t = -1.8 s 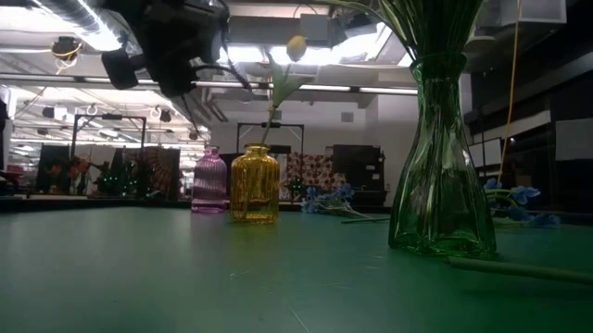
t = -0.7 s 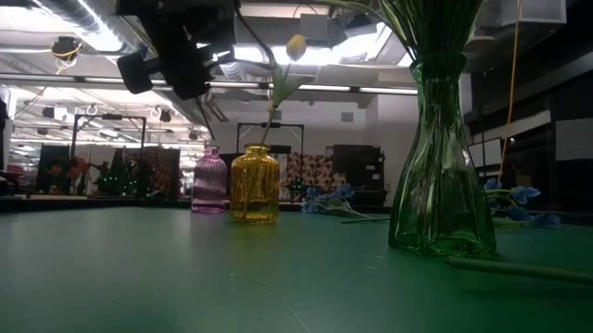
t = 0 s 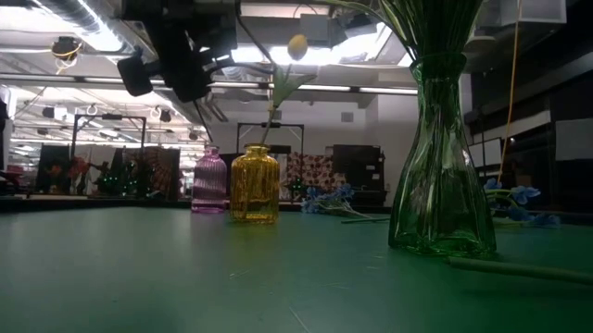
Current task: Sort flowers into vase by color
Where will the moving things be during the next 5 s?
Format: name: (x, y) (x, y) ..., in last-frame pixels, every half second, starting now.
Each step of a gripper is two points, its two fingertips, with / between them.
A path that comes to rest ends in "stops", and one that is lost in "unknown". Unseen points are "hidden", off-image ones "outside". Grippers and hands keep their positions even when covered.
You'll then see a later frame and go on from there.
blue flower bunch with thin green stems: (184, 70) (184, 72) (186, 77) (188, 92) (189, 107) (190, 118) (183, 120) (182, 121) (183, 120) (182, 120) (191, 119)
yellow tulip: (274, 111) (274, 111) (275, 110) (280, 108) (284, 106) (288, 105) (288, 105) (287, 105) (291, 99) stops
robot's left gripper: (190, 89)/(190, 89) (189, 91)/(189, 91) (189, 95)/(189, 95) (198, 110)/(198, 110) (203, 130)/(203, 130) (203, 137)/(200, 137) (204, 141)/(196, 142) (209, 139)/(190, 143) (218, 118)/(198, 126) (215, 117)/(195, 125) (204, 120)/(204, 121)

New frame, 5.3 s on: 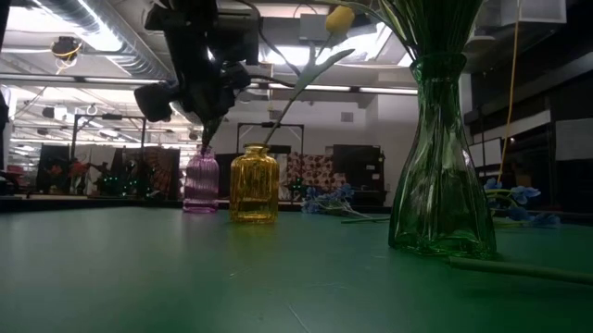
robot's left gripper: (204, 120)/(204, 120) (205, 120)/(203, 121) (212, 122)/(195, 130) (224, 114)/(199, 130) (212, 99)/(191, 122) (189, 83)/(182, 103) outside outside outside outside outside
robot's right gripper: outside outside outside outside outside outside outside (389, 102)/(392, 102) (372, 176)/(373, 179) (351, 192)/(352, 194) (348, 203)/(354, 202)

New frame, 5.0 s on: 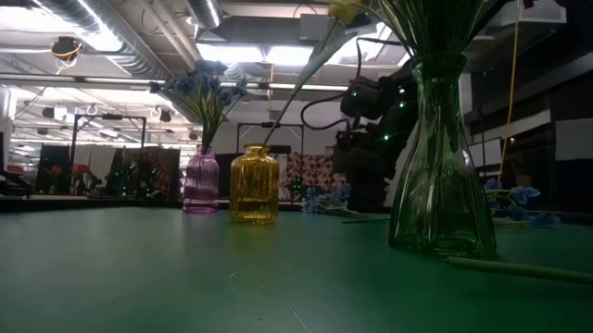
compact blue flower bunch: (341, 203) (337, 203) (332, 175) (346, 76) hidden hidden hidden hidden hidden hidden hidden
robot's right gripper: (348, 203)/(354, 202) (348, 214)/(355, 213) (355, 204)/(355, 204) (365, 102)/(365, 102) outside outside outside outside outside outside outside

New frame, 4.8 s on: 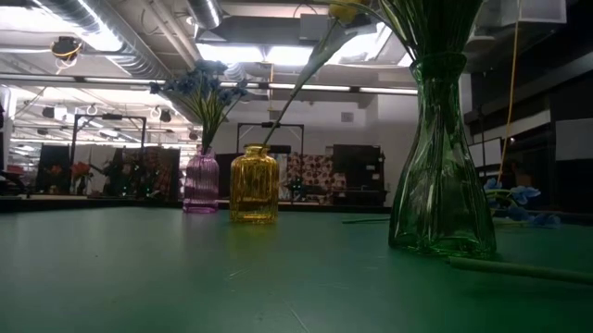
compact blue flower bunch: hidden hidden hidden hidden hidden (182, 24) (203, 50) (219, 50) (217, 57) (208, 62) (208, 60)
robot's left gripper: outside outside outside outside outside (194, 18)/(194, 18) (199, 80)/(200, 80) (219, 70)/(220, 70) (220, 74)/(221, 74) (212, 84)/(212, 84) (212, 78)/(212, 78)

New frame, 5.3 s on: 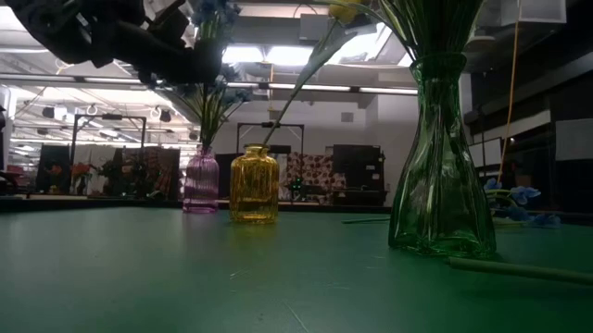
blue flower bunch with thin green stems: (205, 115) (202, 115) (195, 115) (192, 115) (196, 115) (204, 114) (212, 113) (217, 113) (222, 113) (218, 114) (217, 114)
compact blue flower bunch: (208, 61) (199, 72) (196, 95) (195, 108) (195, 111) (197, 106) (198, 101) (200, 99) (202, 98) (200, 104) (200, 110)
purple ribbed glass vase: (201, 181) (196, 180) (189, 180) (188, 180) (190, 180) (194, 180) (198, 180) (203, 180) stops
robot's left gripper: (213, 78)/(214, 78) (203, 93)/(203, 93) (199, 114)/(199, 114) (196, 127)/(197, 127) (193, 142)/(194, 142) (195, 138)/(202, 137) (192, 131)/(210, 130) (196, 128)/(214, 123) (201, 132)/(217, 127) (194, 131)/(212, 125) (197, 129)/(214, 122)

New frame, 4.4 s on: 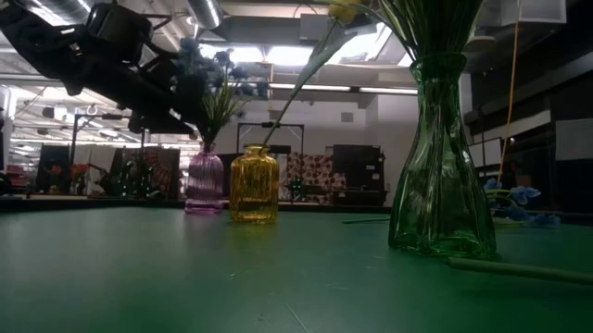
compact blue flower bunch: (200, 104) (200, 109) (200, 113) stops
blue flower stem with large blossoms: (505, 207) (505, 207) (505, 207) (505, 207) (505, 207) (505, 207) (505, 207) (505, 207) (508, 208) (513, 202) (514, 179)
robot's left gripper: (195, 131)/(212, 125) (193, 126)/(211, 119) (194, 145)/(210, 140) (177, 154)/(193, 144) (175, 157)/(185, 139) stops
robot's right gripper: outside outside outside outside (426, 43)/(415, 47) (444, 118)/(429, 118) (449, 147)/(430, 145) (448, 184)/(427, 181) (470, 226)/(445, 223) (460, 234)/(456, 234) (470, 197)/(468, 196)

